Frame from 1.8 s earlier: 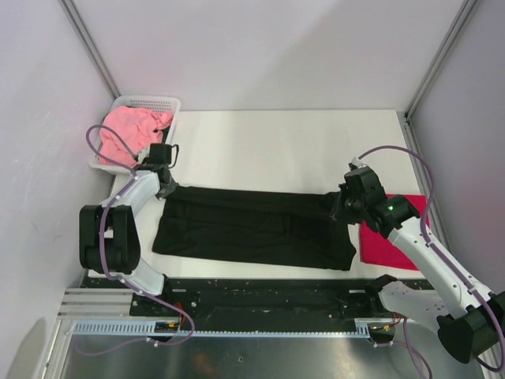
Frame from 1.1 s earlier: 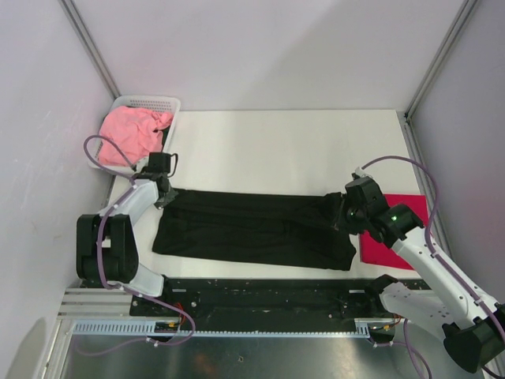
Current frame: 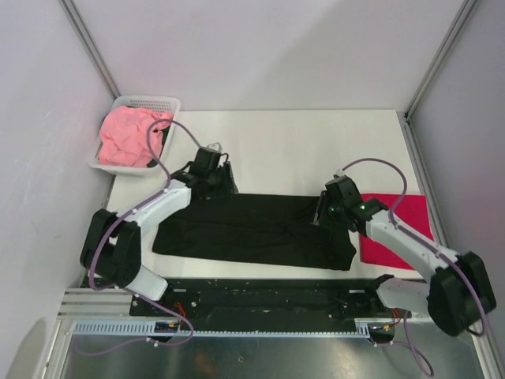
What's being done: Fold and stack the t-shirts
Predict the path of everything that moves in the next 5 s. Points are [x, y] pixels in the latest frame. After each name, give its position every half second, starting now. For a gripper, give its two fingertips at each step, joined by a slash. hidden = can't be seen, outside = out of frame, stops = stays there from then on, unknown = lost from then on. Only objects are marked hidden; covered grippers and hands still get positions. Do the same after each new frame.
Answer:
robot's left gripper: [224, 193]/[236, 190] [232, 200]/[243, 198] [233, 201]/[243, 199] [235, 204]/[245, 202] [261, 224]/[271, 226] [280, 235]/[290, 240] [282, 241]/[290, 246] [278, 238]/[280, 239] [267, 241]/[272, 243] [280, 232]/[285, 234] [284, 248]/[286, 249]
robot's right gripper: [312, 221]/[323, 225] [308, 213]/[320, 216] [304, 221]/[304, 221] [281, 244]/[287, 244] [305, 228]/[317, 231] [324, 234]/[336, 237] [325, 234]/[337, 237] [324, 235]/[336, 238] [318, 249]/[330, 251] [318, 253]/[328, 256] [326, 252]/[328, 253]

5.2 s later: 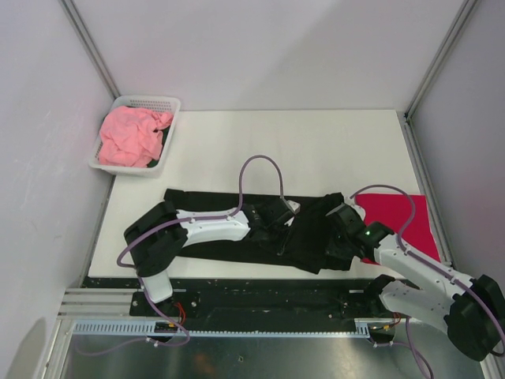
black printed t-shirt: [255, 228] [255, 228] [255, 228] [255, 228] [255, 228] [255, 229] [256, 230] [256, 230] [256, 230] [254, 226] [252, 212]
robot's left gripper: [280, 252]/[282, 253] [281, 251]/[283, 252] [280, 248]/[282, 249] [280, 246]/[282, 247] [279, 246]/[281, 246] [279, 244]/[281, 245] [279, 243]/[281, 244] [273, 231]/[276, 232] [265, 230]/[268, 230] [257, 225]/[260, 225] [246, 217]/[249, 217]
robot's right gripper: [328, 252]/[328, 252] [325, 253]/[332, 256] [327, 253]/[328, 253] [325, 252]/[330, 254] [325, 251]/[326, 252] [327, 253]/[327, 253] [326, 261]/[326, 261] [326, 245]/[338, 252] [324, 260]/[336, 271] [324, 249]/[330, 257] [327, 188]/[331, 192]

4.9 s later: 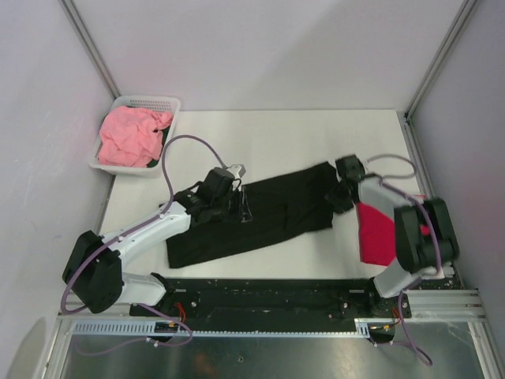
black printed t-shirt: [251, 216] [261, 190] [262, 189] [271, 191] [285, 193] [291, 193] stops
robot's left gripper: [248, 217]/[251, 217] [239, 224]/[242, 224] [241, 242]/[242, 243] [246, 249]/[247, 249] [283, 253]/[283, 253] [282, 244]/[287, 246] [253, 251]/[253, 251] [252, 262]/[252, 262] [261, 253]/[261, 253] [263, 262]/[263, 262] [268, 257]/[268, 257]
robot's right gripper: [328, 202]/[332, 206] [318, 135]/[331, 140] [330, 141]/[337, 144] [334, 140]/[337, 142] [344, 131]/[349, 134] [344, 118]/[357, 126] [308, 213]/[310, 214] [289, 254]/[291, 255] [303, 271]/[304, 272] [303, 268]/[306, 269] [307, 268]/[317, 273]

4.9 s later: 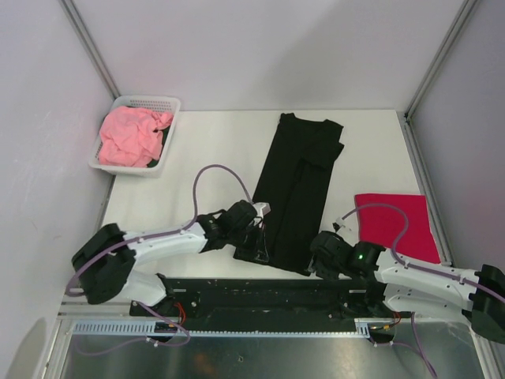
black printed t-shirt: [292, 193] [292, 193] [292, 193] [292, 194] [293, 195] [294, 198] [295, 182] [295, 172] stops
robot's left gripper: [267, 259]/[268, 259] [239, 244]/[244, 243] [228, 249]/[238, 248] [234, 249]/[242, 249] [243, 256]/[243, 256] [251, 261]/[251, 261] [270, 204]/[270, 204] [272, 173]/[272, 173] [271, 163]/[271, 163] [261, 160]/[273, 157] [270, 169]/[270, 169]
robot's right gripper: [307, 268]/[316, 273] [304, 265]/[314, 270] [301, 266]/[310, 270] [303, 268]/[307, 269] [306, 269]/[306, 269] [319, 267]/[319, 267] [320, 209]/[320, 209] [323, 176]/[323, 176] [324, 172]/[324, 172] [321, 162]/[330, 167] [303, 166]/[308, 168]

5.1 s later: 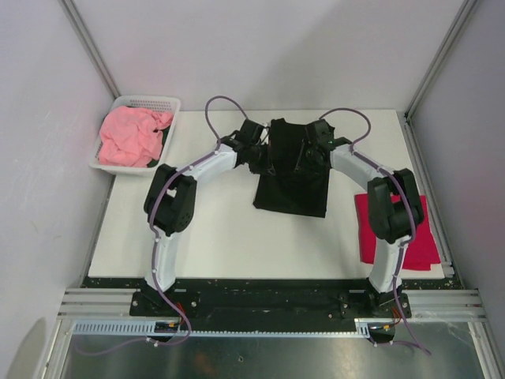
robot's left gripper: [274, 173]/[274, 173] [278, 173]/[278, 173] [273, 163]/[273, 163] [268, 159]/[268, 159] [268, 159]/[268, 159] [266, 158]/[269, 157] [251, 170]/[254, 169] [245, 195]/[248, 194] [244, 194]/[250, 193] [248, 199]/[254, 198] [252, 199]/[256, 198]
robot's right gripper: [297, 170]/[300, 172] [293, 164]/[297, 165] [295, 165]/[301, 167] [311, 161]/[314, 162] [321, 167]/[323, 168] [321, 154]/[328, 157] [316, 188]/[320, 190] [314, 208]/[318, 209] [315, 212]/[321, 215] stops

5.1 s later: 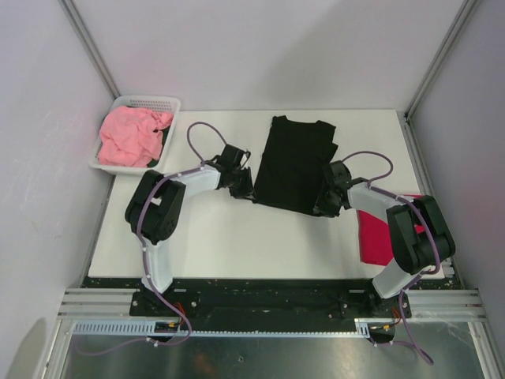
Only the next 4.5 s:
black printed t-shirt: [295, 166] [282, 179] [277, 205] [279, 198] [279, 188] [278, 176] [278, 178] [277, 209] [273, 195] [271, 189]
robot's left gripper: [254, 199]/[256, 198] [247, 216]/[247, 216] [235, 253]/[235, 253] [241, 226]/[241, 226] [240, 176]/[240, 176] [246, 141]/[246, 141] [245, 153]/[245, 153] [243, 186]/[243, 186] [235, 172]/[235, 172] [218, 160]/[229, 155]
robot's right gripper: [315, 212]/[320, 214] [315, 220]/[315, 220] [313, 257]/[313, 257] [320, 231]/[320, 231] [318, 178]/[318, 178] [309, 145]/[309, 145] [305, 154]/[305, 154] [313, 195]/[313, 195] [306, 169]/[307, 169] [302, 148]/[310, 151]

